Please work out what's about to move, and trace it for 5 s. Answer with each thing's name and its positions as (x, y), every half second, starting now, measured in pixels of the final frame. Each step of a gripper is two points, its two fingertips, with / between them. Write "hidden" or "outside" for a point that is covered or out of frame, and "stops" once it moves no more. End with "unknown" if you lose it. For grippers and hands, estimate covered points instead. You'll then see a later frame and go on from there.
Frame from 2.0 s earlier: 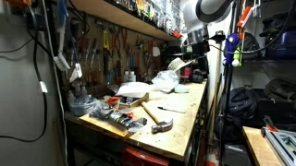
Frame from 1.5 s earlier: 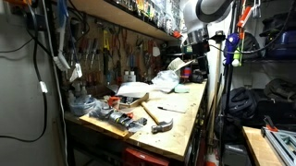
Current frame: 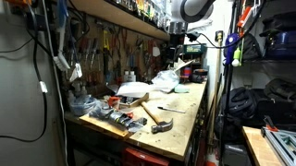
gripper: (176, 63)/(172, 67) (167, 69)/(161, 71) (164, 70)/(158, 72) (158, 69)/(151, 71) (149, 69)/(140, 69) (143, 68)/(134, 69) (142, 68)/(133, 69) (141, 68)/(132, 69) (139, 70)/(130, 71) (134, 72)/(130, 72) (134, 71)/(131, 72)

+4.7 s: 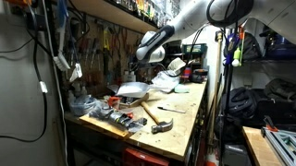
small translucent bottle with white cap: (132, 80) (133, 79) (136, 75) (140, 75) (145, 76) (154, 82) (163, 84) (169, 83) (171, 82) (173, 84) (178, 83)
gripper: (133, 72)/(130, 72) (134, 70)/(131, 70) (136, 66)/(133, 66) (140, 66)/(137, 66) (144, 66)/(142, 66) (152, 70)/(151, 70) (161, 72)/(162, 72) (167, 71)/(169, 72) (169, 69)/(172, 69) (170, 70)/(173, 70) (176, 70)/(179, 70)

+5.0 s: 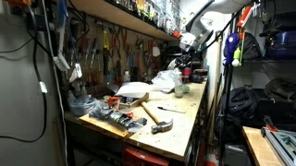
small translucent bottle with white cap: (178, 83) (177, 83) (175, 83) (172, 83) (168, 83) stops
gripper: (176, 70)/(179, 70) (175, 72)/(178, 72) (173, 72)/(176, 72) (171, 72)/(174, 72) (167, 71)/(169, 71) (165, 71)/(167, 71) (165, 72)/(168, 73) (165, 72)/(169, 73) (167, 70)/(172, 70) (170, 68)/(172, 67) (174, 66)/(174, 68)

